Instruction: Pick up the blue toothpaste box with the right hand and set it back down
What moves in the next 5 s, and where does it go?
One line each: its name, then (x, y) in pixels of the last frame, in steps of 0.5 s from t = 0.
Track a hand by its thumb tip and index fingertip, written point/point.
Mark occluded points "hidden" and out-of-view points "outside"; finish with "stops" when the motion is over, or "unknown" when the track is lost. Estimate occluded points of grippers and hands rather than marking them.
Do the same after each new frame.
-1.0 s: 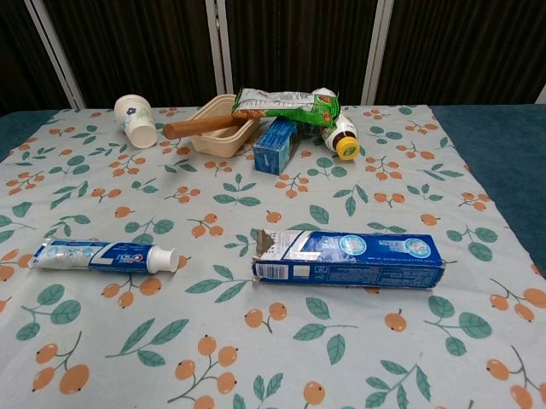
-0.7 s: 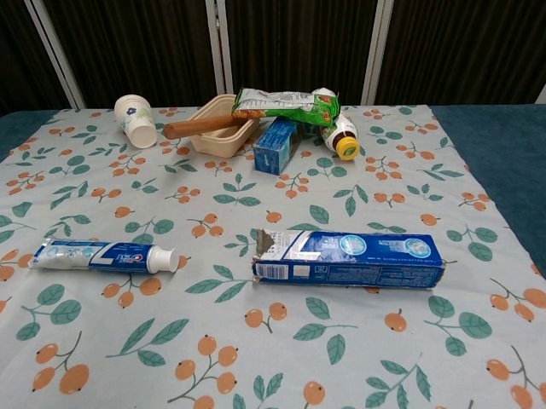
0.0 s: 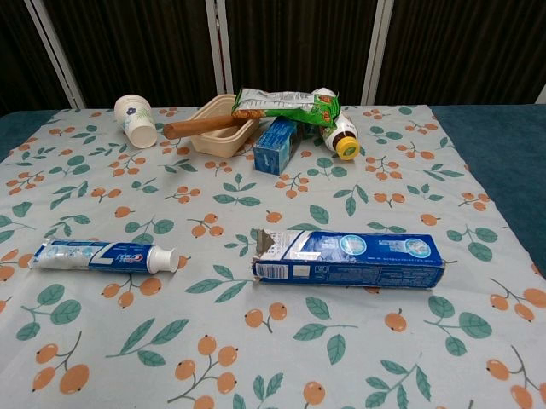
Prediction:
blue toothpaste box: (349, 259) (349, 259) (349, 259) (350, 262) (353, 268) (359, 252) (369, 210) (400, 187) (408, 179) (413, 175) (430, 156)
toothpaste tube with white cap: (105, 256) (105, 256) (105, 256) (105, 256) (105, 256) (105, 256) (105, 256) (107, 256) (115, 255) (110, 253) (115, 200)
left robot hand: outside outside outside outside outside outside outside (33, 259)/(68, 214) (67, 276)/(97, 235) (85, 265)/(98, 238) (91, 209)/(97, 184)
right robot hand: outside outside (386, 294)/(339, 200) (326, 299)/(293, 223) (318, 292)/(298, 237) (321, 267)/(305, 221) (333, 224)/(318, 172) (359, 200)/(344, 148) (365, 194)/(350, 142) (369, 189)/(354, 137) (381, 168)/(366, 111)

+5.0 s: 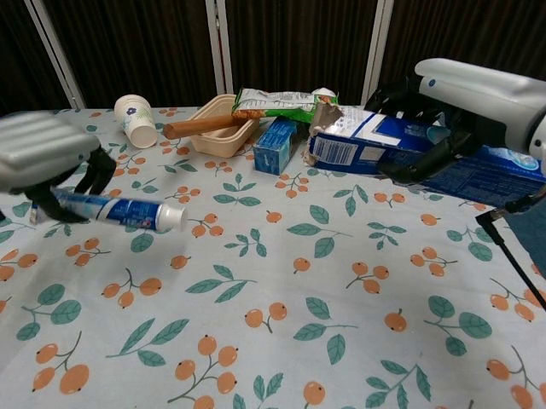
blue toothpaste box: (430, 156) (436, 157) (445, 147) (446, 143) (451, 117) (468, 76) (495, 55) (497, 78) (479, 162) (423, 249) (404, 275)
toothpaste tube with white cap: (109, 210) (194, 51) (233, 63) (267, 70) (299, 68) hidden hidden hidden hidden hidden hidden
left robot hand: (86, 220)/(92, 195) (163, 57)/(171, 26) (201, 64)/(210, 33) (235, 72)/(248, 41) (297, 60)/(314, 29) (356, 35)/(377, 4) outside outside outside outside outside
right robot hand: (381, 168)/(365, 111) (384, 164)/(373, 108) (394, 153)/(385, 98) (396, 148)/(390, 91) (406, 117)/(412, 60) (437, 62)/(462, 12) (470, 30)/(505, 0) outside (465, 184)/(460, 117) (399, 253)/(372, 177) (390, 262)/(354, 172)

